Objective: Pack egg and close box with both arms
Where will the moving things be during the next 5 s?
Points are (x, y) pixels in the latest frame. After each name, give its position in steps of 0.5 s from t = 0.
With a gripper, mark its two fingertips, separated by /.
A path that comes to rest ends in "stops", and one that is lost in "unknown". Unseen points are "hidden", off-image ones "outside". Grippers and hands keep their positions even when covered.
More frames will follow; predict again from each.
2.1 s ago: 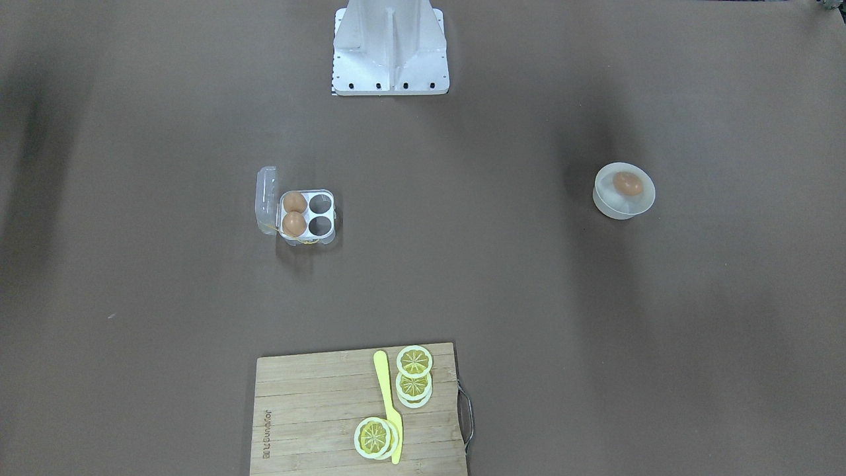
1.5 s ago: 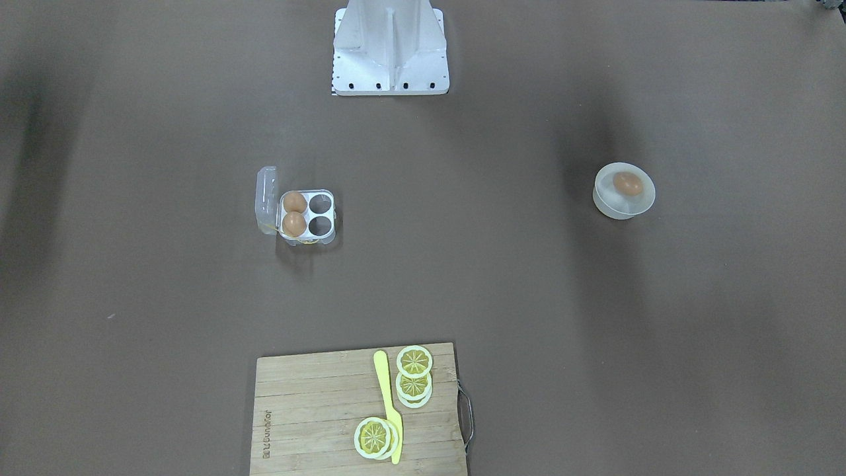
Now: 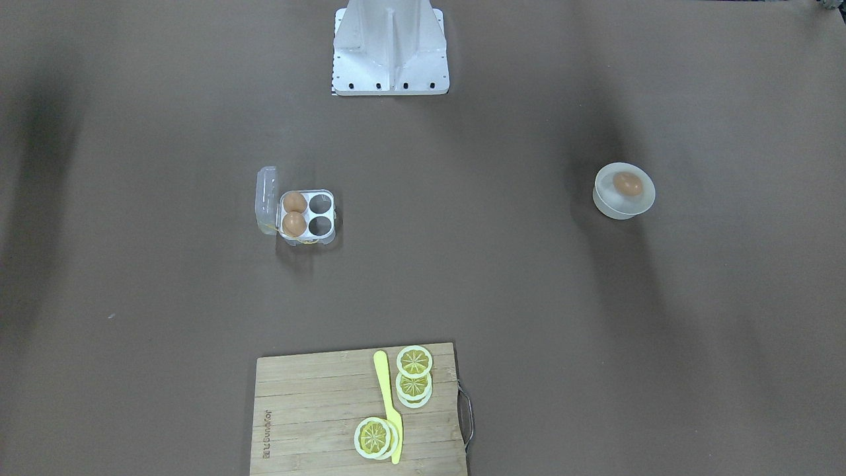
robot's left gripper: outside outside/(844, 177) (747, 175)/(712, 183) (688, 175)/(656, 189) (658, 178)/(632, 194) (641, 182)/(620, 200) (636, 181)/(615, 198) (636, 180)/(616, 198) (636, 182)/(615, 200) (632, 182)/(611, 200) (626, 182)/(602, 197)
robot's right gripper: outside outside outside (1, 208)/outside stops

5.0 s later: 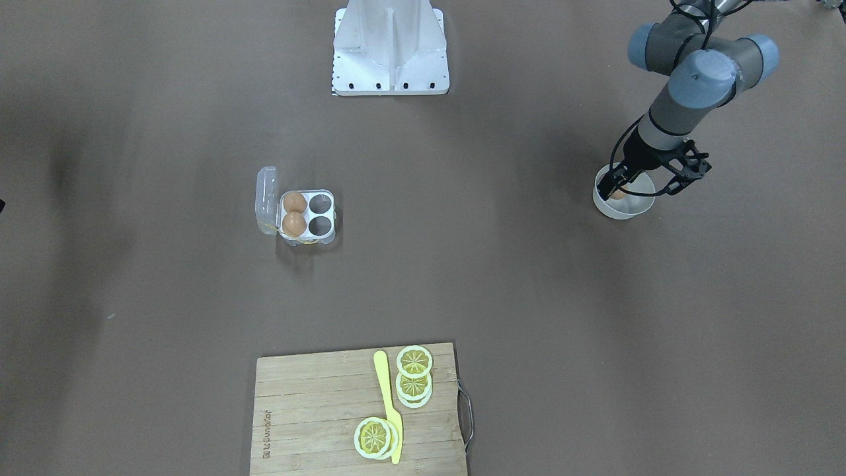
brown egg: (617, 189) (616, 187) (610, 186) (597, 183) (547, 182) (439, 184) (372, 185) (343, 188) (330, 193) (317, 197) (316, 198)
robot's left gripper: (626, 182)/(602, 197) (620, 185)/(604, 195) (624, 181)/(609, 190) (628, 184)/(611, 189) (556, 186)/(533, 180) (444, 190)/(420, 177) (375, 192)/(353, 177) (335, 204)/(315, 188) (325, 210)/(306, 193) (323, 207)/(305, 191) (319, 207)/(301, 190)

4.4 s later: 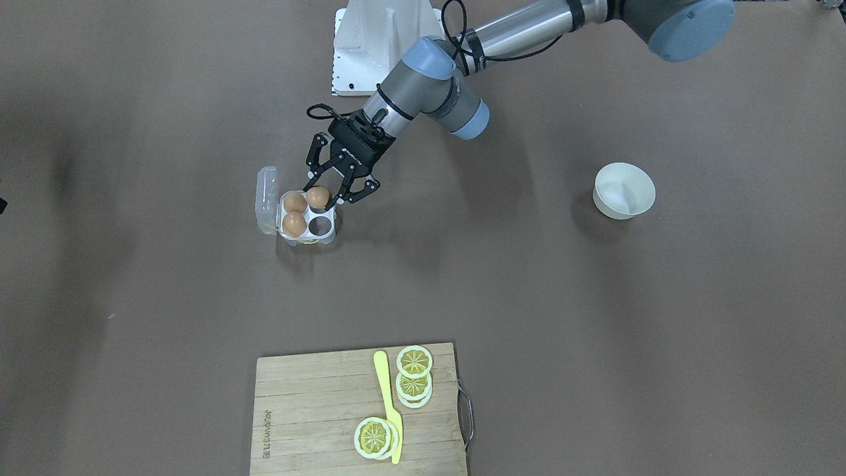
robot's left gripper: (324, 208)/(306, 192) (319, 206)/(301, 190) (314, 207)/(296, 191) (317, 207)/(291, 183) (314, 202)/(287, 176) (297, 189)/(296, 189) (331, 195)/(331, 195) (450, 183)/(450, 183) (594, 184)/(593, 184) (652, 191)/(652, 191) (658, 193)/(658, 193)
robot's right gripper: (4, 210)/outside (4, 210)/outside (4, 210)/outside (4, 210)/outside (5, 210)/outside (8, 209)/outside (48, 200)/outside (133, 180)/(87, 191) (212, 167)/(193, 173) (332, 158)/(332, 158) (335, 161)/(335, 161)

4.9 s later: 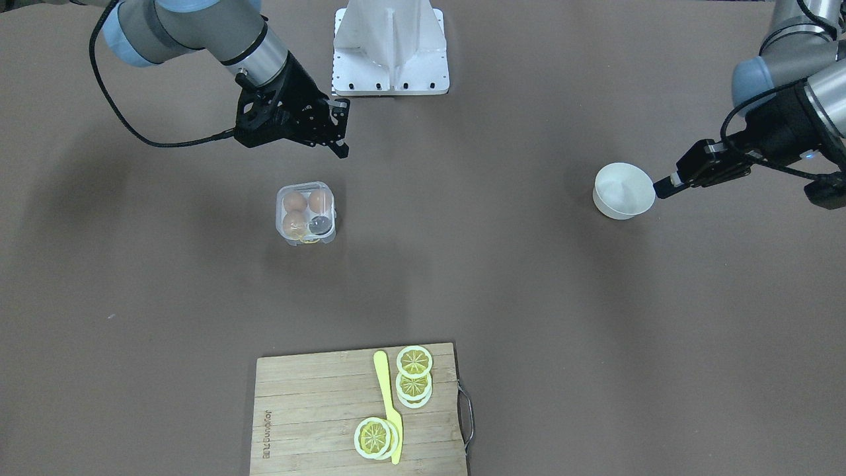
robot's left gripper: (656, 193)/(656, 193) (679, 199)/(675, 198) (808, 219)/(785, 214) outside outside outside outside outside stops
robot's right gripper: (344, 155)/(344, 155) (286, 192)/(285, 192) (199, 224)/(162, 224) (73, 250)/(7, 253) outside outside outside outside stops

